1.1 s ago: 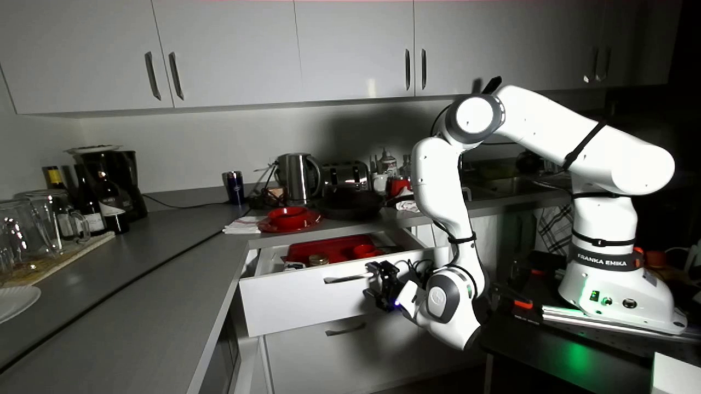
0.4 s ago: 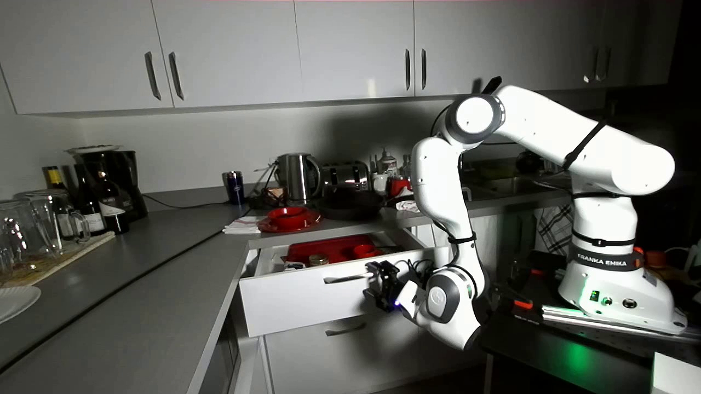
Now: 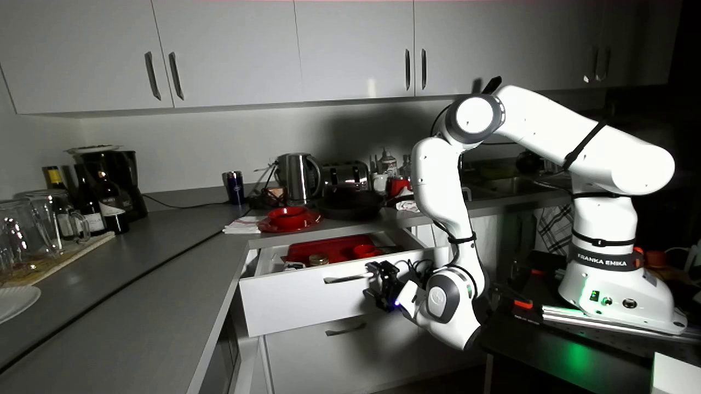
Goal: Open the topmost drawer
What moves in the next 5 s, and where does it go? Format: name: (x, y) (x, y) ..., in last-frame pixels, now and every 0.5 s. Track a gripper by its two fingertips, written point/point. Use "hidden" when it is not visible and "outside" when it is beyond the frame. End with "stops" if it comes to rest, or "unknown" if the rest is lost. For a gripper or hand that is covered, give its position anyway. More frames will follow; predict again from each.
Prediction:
gripper: (369, 265)/(366, 290) (369, 265)/(366, 290) (365, 268)/(361, 294) (369, 266)/(365, 290) (362, 277)/(357, 304) stops

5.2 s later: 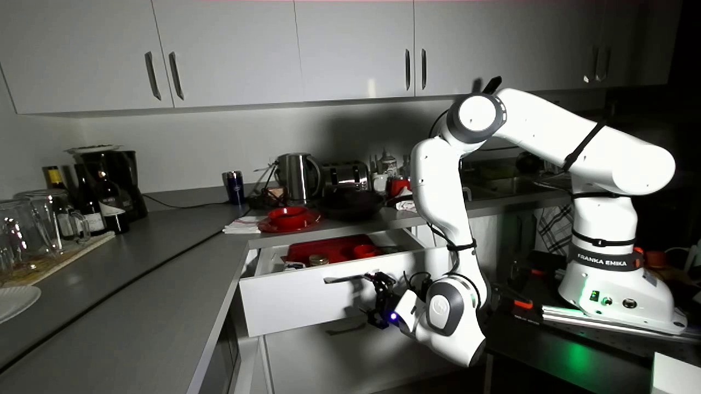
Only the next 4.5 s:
gripper: (362, 277)/(357, 305) (362, 277)/(357, 305) (362, 277)/(357, 305) (362, 277)/(357, 305) (362, 277)/(357, 305) (359, 285)/(355, 315) (351, 312)/(345, 348) (349, 311)/(337, 348) (352, 283)/(335, 309) (362, 247)/(342, 260)

